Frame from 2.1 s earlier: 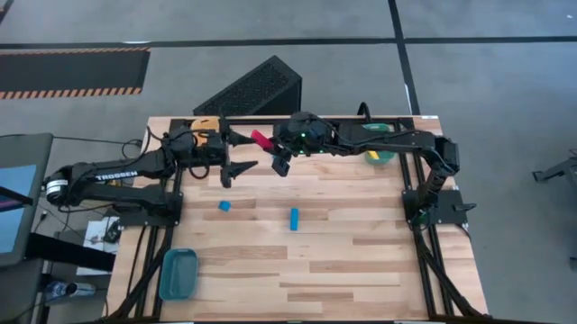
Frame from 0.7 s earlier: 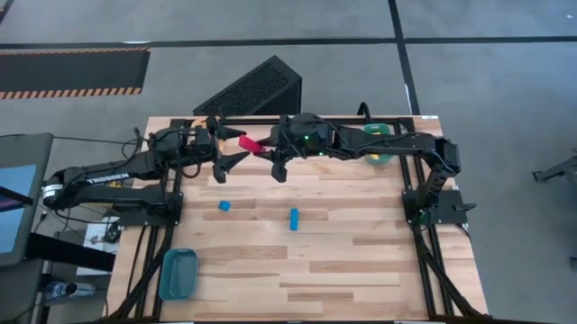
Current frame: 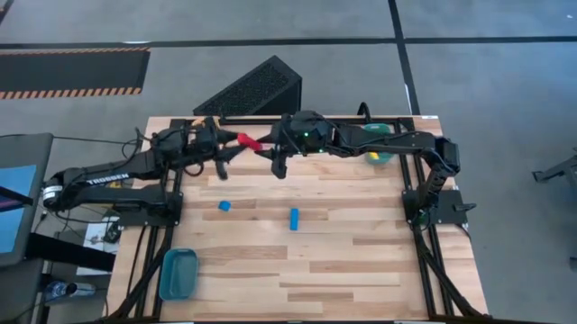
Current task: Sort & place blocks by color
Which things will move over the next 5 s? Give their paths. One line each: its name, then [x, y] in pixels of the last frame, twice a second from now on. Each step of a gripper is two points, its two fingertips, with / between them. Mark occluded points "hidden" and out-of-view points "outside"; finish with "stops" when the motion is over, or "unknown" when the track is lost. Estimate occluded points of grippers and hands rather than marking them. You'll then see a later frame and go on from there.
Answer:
long red block: [250, 142] [233, 132] [210, 141] [208, 144] [206, 147] [206, 148] hidden hidden hidden [206, 148] [206, 148]
robot's left gripper: [246, 135]/[247, 140] [229, 126]/[233, 130] [194, 126]/[200, 126] [199, 132]/[205, 133] [197, 133]/[206, 134] [206, 133]/[215, 134] [215, 139]/[224, 140] [217, 142]/[227, 145] [223, 150]/[232, 154] [225, 160]/[234, 163] [246, 168]/[253, 171]
robot's right gripper: [254, 156]/[256, 145] [267, 156]/[273, 146] [271, 163]/[278, 155] [271, 162]/[278, 155] [269, 172]/[276, 165] [269, 186]/[275, 178] [272, 163]/[279, 157] [276, 160]/[282, 153] [275, 181]/[278, 173] [283, 190]/[286, 183] [294, 199]/[297, 191]

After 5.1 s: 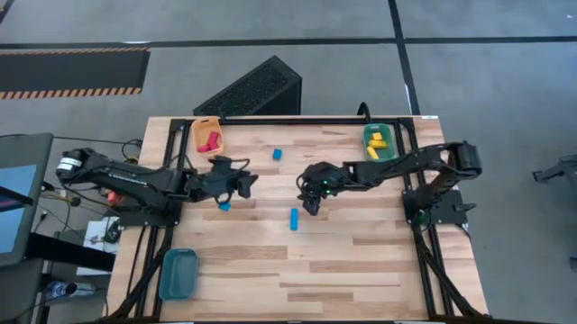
long blue block: [294, 219] [294, 219] hidden hidden hidden hidden hidden hidden [307, 199] [303, 204] [285, 206]
robot's left gripper: [250, 172]/[257, 175] [249, 188]/[256, 192] [243, 208]/[248, 216] [232, 211]/[237, 220] [232, 209]/[237, 218] [231, 209]/[236, 218] [231, 210]/[236, 219] [231, 209]/[237, 217] [235, 202]/[242, 209] [240, 200]/[246, 207] [251, 196]/[257, 198]
robot's right gripper: [296, 199]/[300, 192] [295, 213]/[298, 206] [283, 226]/[290, 219] [285, 223]/[295, 218] [293, 220]/[306, 215] [293, 218]/[303, 214] [297, 218]/[302, 216] [301, 219]/[305, 216] [307, 203]/[311, 199] [304, 219]/[307, 215] [285, 212]/[287, 206]

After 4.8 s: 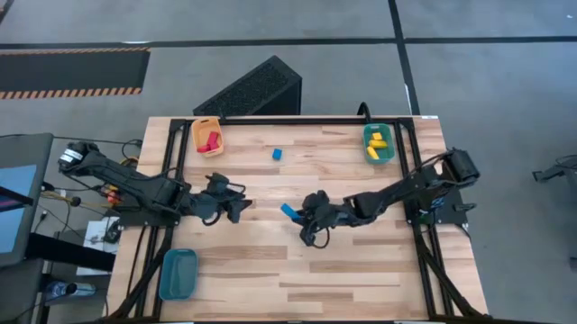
long blue block: [291, 213] [277, 194] [276, 193] [275, 191] [275, 190] [277, 187] [278, 183] [276, 179] [266, 188] [251, 205] [231, 224]
robot's left gripper: [246, 196]/[252, 201] [259, 190]/[265, 189] [271, 186]/[276, 184] [272, 183]/[275, 182] [275, 182]/[275, 182] [275, 182]/[275, 182] [273, 180]/[276, 180] [273, 177]/[276, 177] [274, 178]/[275, 178] [260, 190]/[261, 191] [212, 245]/[212, 246]
robot's right gripper: [292, 221]/[295, 216] [280, 200]/[281, 194] [278, 193]/[278, 187] [278, 193]/[278, 187] [278, 193]/[278, 187] [279, 191]/[280, 185] [283, 182]/[284, 176] [280, 179]/[281, 174] [279, 182]/[280, 176] [274, 194]/[279, 181] [271, 197]/[277, 185]

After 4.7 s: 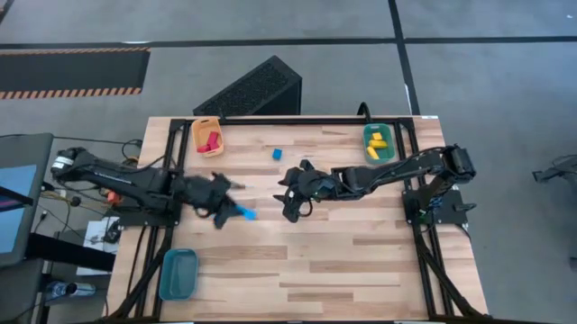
long blue block: [244, 212] [222, 232] [201, 252] [183, 268] stops
robot's left gripper: [244, 210]/[244, 211] [193, 262]/[193, 264] [173, 271]/[173, 272] [174, 268]/[176, 272] [180, 263]/[181, 266] [179, 261]/[184, 269] [194, 249]/[197, 259] [213, 212]/[215, 223] [222, 193]/[223, 203] [221, 190]/[228, 196] [217, 196]/[229, 199]
robot's right gripper: [273, 196]/[279, 183] [269, 209]/[275, 199] [267, 218]/[272, 208] [268, 218]/[273, 207] [268, 215]/[272, 205] [267, 211]/[273, 201] [261, 208]/[268, 199] [269, 219]/[276, 208] [268, 186]/[273, 175] [273, 164]/[278, 154] [274, 158]/[279, 149]

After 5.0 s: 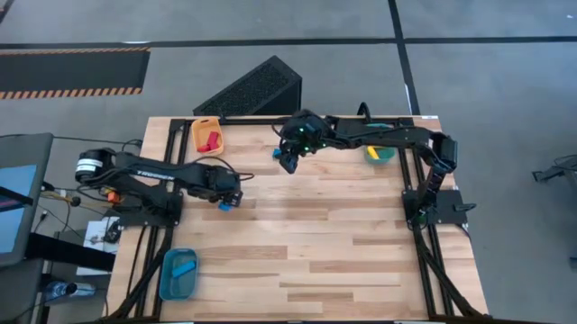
small blue cube: [225, 206] hidden hidden hidden hidden [229, 212] [225, 224] [219, 243] [211, 258] [199, 265] [187, 272]
robot's left gripper: [217, 196]/[229, 199] [222, 194]/[229, 205] [225, 197]/[226, 210] [223, 200]/[223, 213] [224, 206]/[225, 212] [228, 209]/[230, 214] [227, 217]/[229, 222] [219, 238]/[220, 244] [211, 265]/[210, 271] [179, 279]/[179, 285] [178, 272]/[178, 280]
robot's right gripper: [274, 158]/[279, 149] [272, 170]/[277, 160] [272, 177]/[276, 167] [273, 178]/[277, 167] [272, 179]/[277, 168] [271, 174]/[278, 164] [268, 176]/[275, 167] [268, 183]/[272, 178] [266, 185]/[267, 183] [268, 194]/[269, 194] [271, 196]/[271, 196]

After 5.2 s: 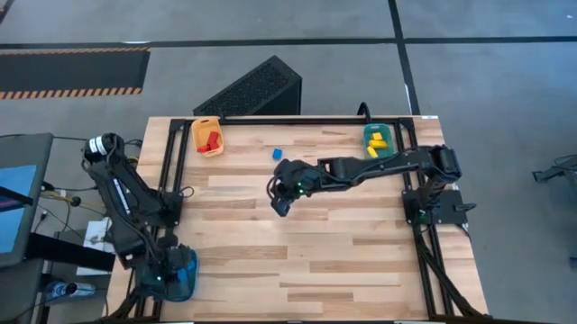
robot's left gripper: [180, 272]/[180, 279] [182, 266]/[184, 273] [182, 260]/[188, 271] [205, 205]/[215, 213] [234, 150]/[245, 156] [268, 142]/[278, 147] [284, 141]/[292, 146] [275, 150]/[285, 155] [274, 152]/[284, 156] [271, 157]/[280, 160] [264, 159]/[268, 161]
robot's right gripper: [270, 191]/[271, 191] [270, 174]/[270, 174] [276, 158]/[276, 158] [279, 149]/[279, 148] [284, 122]/[284, 122] [296, 122]/[296, 122] [298, 125]/[298, 124] [302, 127]/[302, 127] [302, 130]/[302, 130] [303, 135]/[303, 134] [302, 136]/[302, 136]

